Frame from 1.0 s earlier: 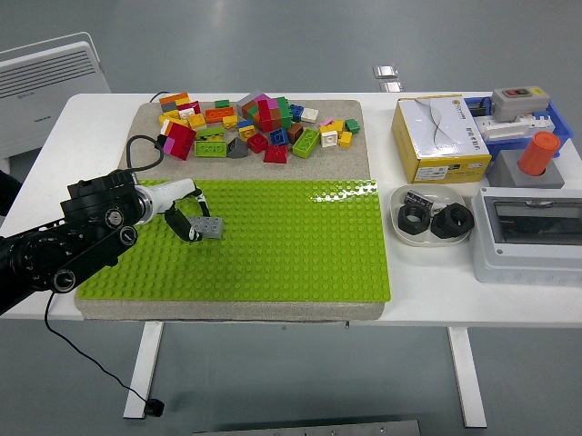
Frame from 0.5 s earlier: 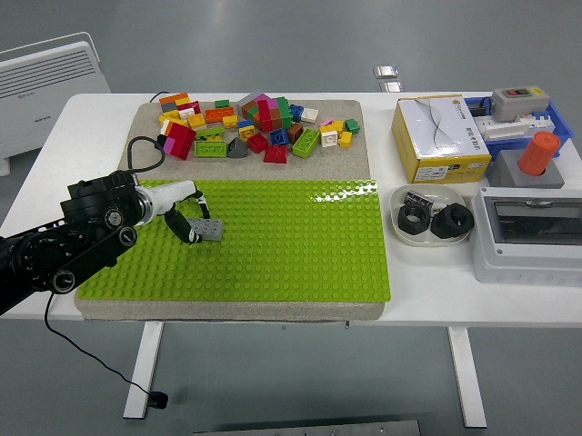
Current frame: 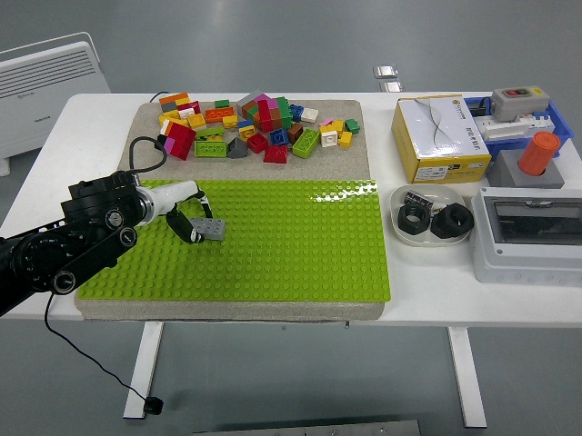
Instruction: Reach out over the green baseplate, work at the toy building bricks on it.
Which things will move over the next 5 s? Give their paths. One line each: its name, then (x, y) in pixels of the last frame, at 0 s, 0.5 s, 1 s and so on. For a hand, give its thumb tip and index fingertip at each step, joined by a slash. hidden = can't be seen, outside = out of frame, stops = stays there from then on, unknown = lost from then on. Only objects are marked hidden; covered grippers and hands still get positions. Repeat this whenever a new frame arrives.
white and black robot hand: (203, 241)/(211, 219) (201, 227)/(212, 211) (190, 228)/(203, 210) (187, 239)/(198, 216) (194, 220)/(206, 197) (247, 219)/(243, 181) (256, 214)/(231, 198) (239, 224)/(216, 210) (226, 231)/(201, 220) (223, 231)/(197, 221) (230, 224)/(206, 213)

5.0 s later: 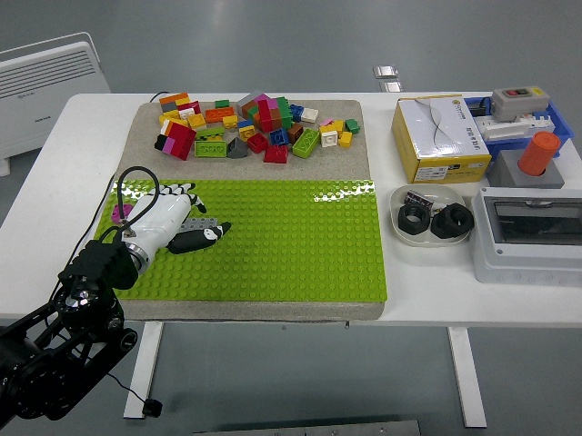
white and black robot hand: (230, 224)/(206, 213) (226, 237)/(200, 225) (226, 240)/(200, 228) (227, 234)/(202, 223) (227, 203)/(205, 195) (189, 183)/(168, 166) (173, 175)/(166, 147) (180, 183)/(177, 157) (180, 187)/(177, 161) (161, 187)/(151, 154) (155, 179)/(146, 147)

